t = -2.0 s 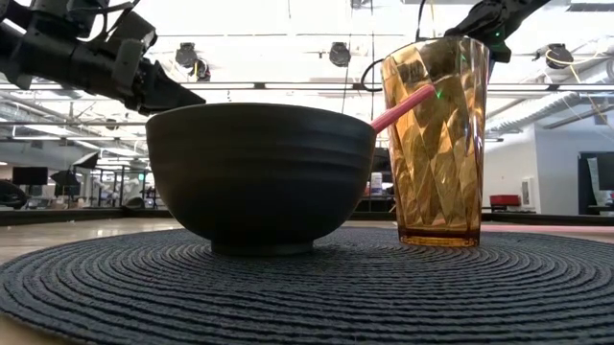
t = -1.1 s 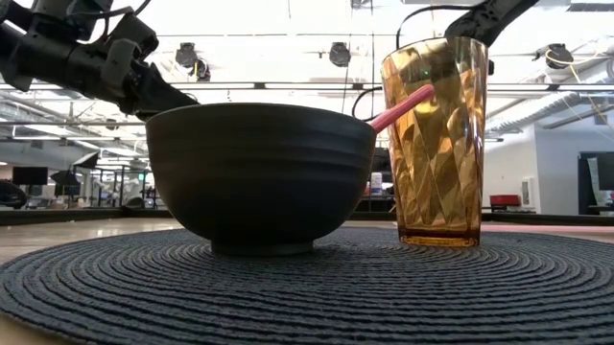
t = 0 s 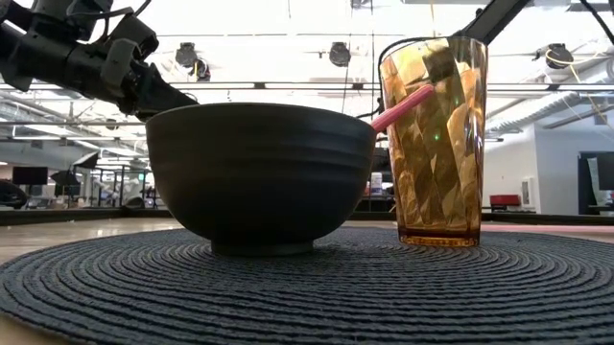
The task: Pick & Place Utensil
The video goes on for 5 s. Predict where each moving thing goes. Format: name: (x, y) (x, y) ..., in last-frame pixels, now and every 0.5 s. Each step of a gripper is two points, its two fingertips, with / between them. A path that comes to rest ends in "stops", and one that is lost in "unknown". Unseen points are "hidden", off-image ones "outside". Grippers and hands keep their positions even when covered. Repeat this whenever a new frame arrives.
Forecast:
pink straw: (514, 228) (514, 228) (514, 228) (514, 227) (505, 216) (487, 189) (458, 144) (437, 90) (421, 30) (417, 2) (423, 3)
robot's right gripper: (436, 228)/(438, 228) (438, 229)/(441, 230) (444, 234)/(448, 235) (449, 236)/(449, 236) (448, 230)/(448, 230) (428, 182)/(428, 182) (411, 109)/(411, 109) (397, 30)/(397, 30) outside outside outside

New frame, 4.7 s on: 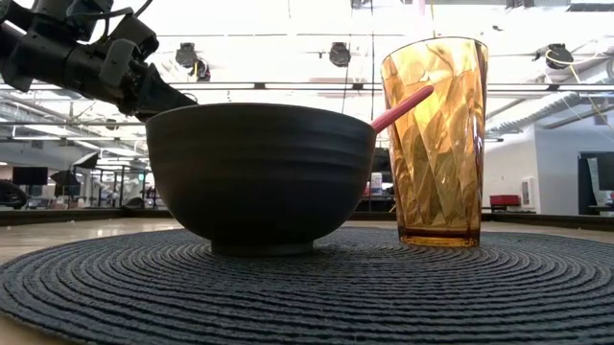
pink straw: (419, 2) (425, 4) (424, 35) (437, 76) (445, 96) (447, 106) stops
robot's left gripper: (204, 111)/(203, 109) (203, 113)/(202, 110) (203, 113)/(202, 110) (203, 113)/(202, 110) (203, 113)/(202, 110) (203, 113)/(202, 110) (203, 113)/(202, 111) (206, 92)/(203, 89) (212, 69)/(208, 67) (207, 79)/(204, 77) (179, 81)/(177, 78)
robot's right gripper: outside outside outside outside (431, 14)/(431, 14) (437, 6)/(426, 21) outside outside outside (461, 34)/(457, 41) (471, 23)/(464, 31)

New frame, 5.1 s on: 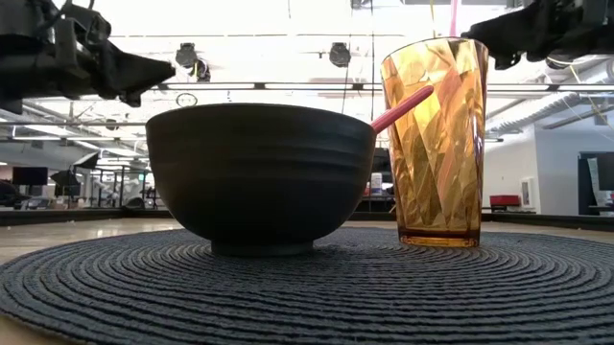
robot's left gripper: (175, 72)/(172, 68) (169, 74)/(165, 71) (162, 84)/(158, 81) (153, 89)/(149, 87) (151, 88)/(146, 85) (149, 94)/(143, 91) stops
robot's right gripper: (472, 29)/(464, 37) (474, 62)/(466, 69) (481, 63)/(474, 69) (482, 79)/(476, 83) (484, 104)/(477, 108) (485, 113)/(478, 116) (484, 107)/(477, 110) stops

